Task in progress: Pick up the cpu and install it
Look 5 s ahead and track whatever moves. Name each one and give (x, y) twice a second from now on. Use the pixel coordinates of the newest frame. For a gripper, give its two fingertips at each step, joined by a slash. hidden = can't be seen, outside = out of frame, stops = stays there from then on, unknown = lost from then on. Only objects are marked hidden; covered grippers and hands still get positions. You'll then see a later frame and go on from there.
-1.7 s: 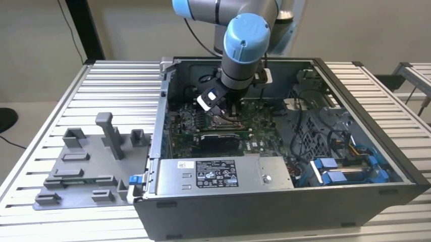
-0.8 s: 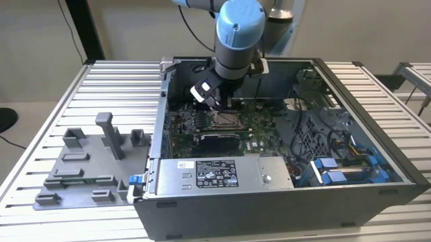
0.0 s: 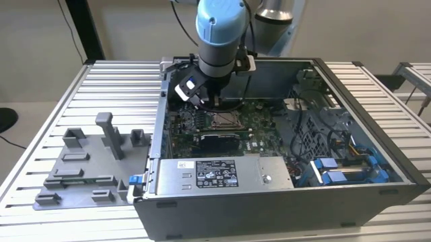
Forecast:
thin metal CPU socket lever: (215, 104) (217, 104) (218, 105) (219, 105) (221, 105) (223, 105) (225, 106) (226, 107) stops
gripper: (211, 100)/(211, 100) (211, 102)/(211, 102) (212, 105)/(212, 105) (212, 106)/(212, 106) (211, 107)/(211, 107) (211, 107)/(211, 107) (213, 108)/(213, 108) (215, 108)/(215, 108) (216, 109)/(216, 109) stops

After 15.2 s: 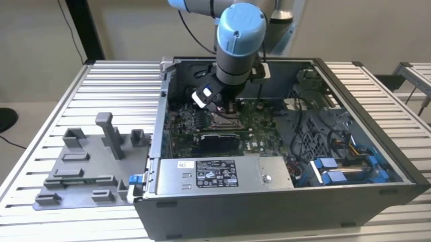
thin metal CPU socket lever: (227, 109) (224, 108) (221, 106) (217, 105) (215, 104) (215, 104) (215, 104) (216, 104) (218, 104) (220, 105) (222, 105)
gripper: (223, 104)/(223, 104) (220, 101)/(220, 101) (215, 100)/(215, 100) (212, 103)/(212, 103) (211, 103)/(211, 103) (210, 104)/(210, 104) (210, 106)/(210, 106) stops

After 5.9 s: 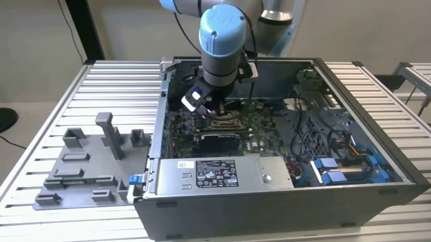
gripper: (216, 108)/(216, 108) (218, 108)/(218, 108) (219, 109)/(219, 109) (220, 109)/(220, 109) (221, 109)/(221, 109) (222, 109)/(222, 109) (222, 110)/(222, 110) (223, 110)/(223, 110) stops

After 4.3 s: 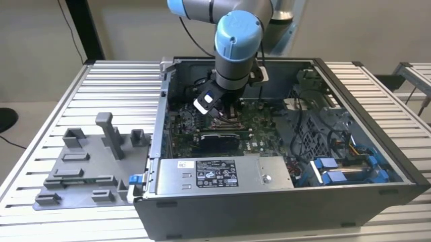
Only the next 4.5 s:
thin metal CPU socket lever: (228, 112) (228, 113) (228, 113) (228, 113) (228, 113) (228, 113) (227, 112) (223, 108) (219, 106) (214, 106)
gripper: (225, 111)/(225, 111) (226, 111)/(226, 111) (227, 111)/(227, 111) (228, 111)/(228, 111) (229, 111)/(229, 111) (229, 111)/(229, 111) (230, 107)/(230, 107) (224, 103)/(224, 103) (216, 102)/(216, 102) (209, 102)/(209, 102)

